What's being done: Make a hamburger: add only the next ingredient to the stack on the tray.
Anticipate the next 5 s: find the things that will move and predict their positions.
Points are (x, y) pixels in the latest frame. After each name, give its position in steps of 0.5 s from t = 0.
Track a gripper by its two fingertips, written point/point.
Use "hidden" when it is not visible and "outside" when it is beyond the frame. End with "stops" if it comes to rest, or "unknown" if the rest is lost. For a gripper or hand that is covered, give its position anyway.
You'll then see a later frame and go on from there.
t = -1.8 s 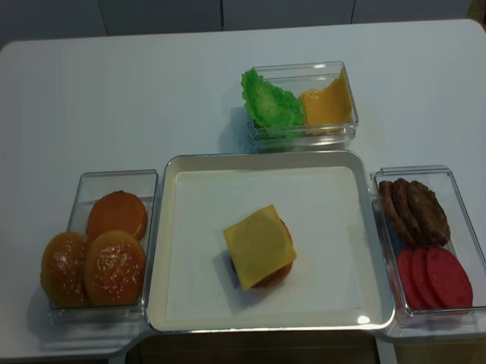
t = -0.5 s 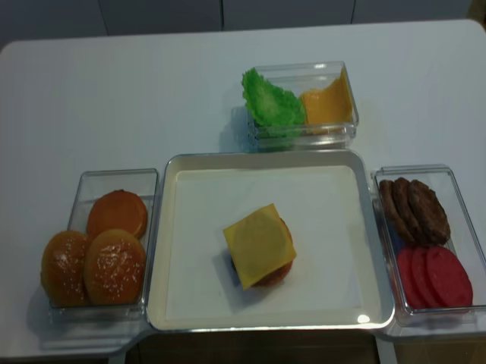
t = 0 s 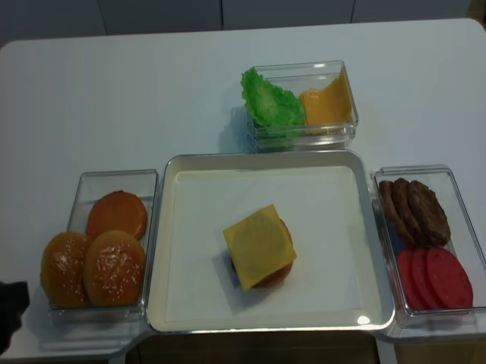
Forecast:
sesame top bun: (67, 271) (67, 271) (67, 271) (67, 271) (67, 271) (65, 267) (63, 264) (56, 225) (88, 166) (179, 160) (219, 181)
black gripper: (27, 296)/(20, 318) (57, 266)/(50, 279) (54, 255)/(46, 266) (59, 252)/(48, 264) (73, 251)/(58, 267) (68, 250)/(56, 262) (64, 248)/(54, 257) (54, 210)/(46, 217) (82, 150)/(75, 159) (173, 143)/(165, 152) (213, 164)/(205, 174)

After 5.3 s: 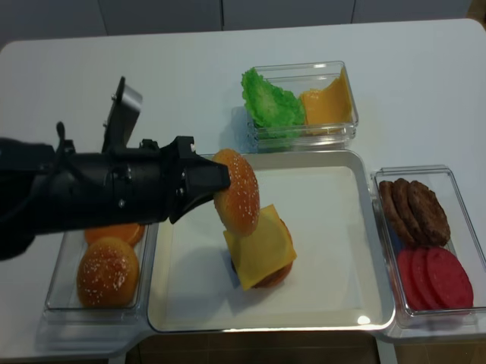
sesame top bun: (235, 193) (246, 204) (262, 234) (267, 231) (270, 229) (270, 231) (269, 231) (266, 233) (260, 236) (258, 238) (257, 239)
black gripper: (229, 177)/(222, 187) (237, 188)/(231, 199) (256, 218)/(247, 228) (261, 215)/(251, 225) (264, 212)/(254, 223) (264, 214)/(254, 225) (265, 211)/(252, 228) (265, 211)/(247, 234) (263, 214)/(243, 237) (258, 221)/(241, 242) (257, 224)/(240, 244)

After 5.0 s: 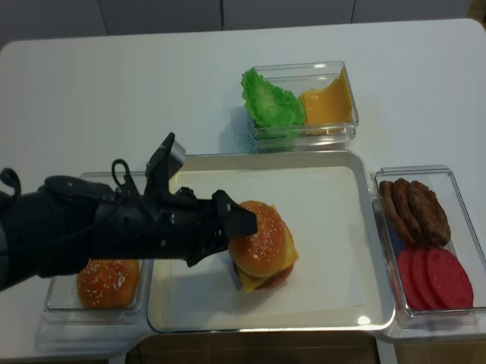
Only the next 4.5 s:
black gripper: (257, 224)/(240, 244) (258, 227)/(241, 246) (260, 231)/(243, 248) (248, 221)/(232, 234) (209, 222)/(197, 230) outside outside outside outside outside

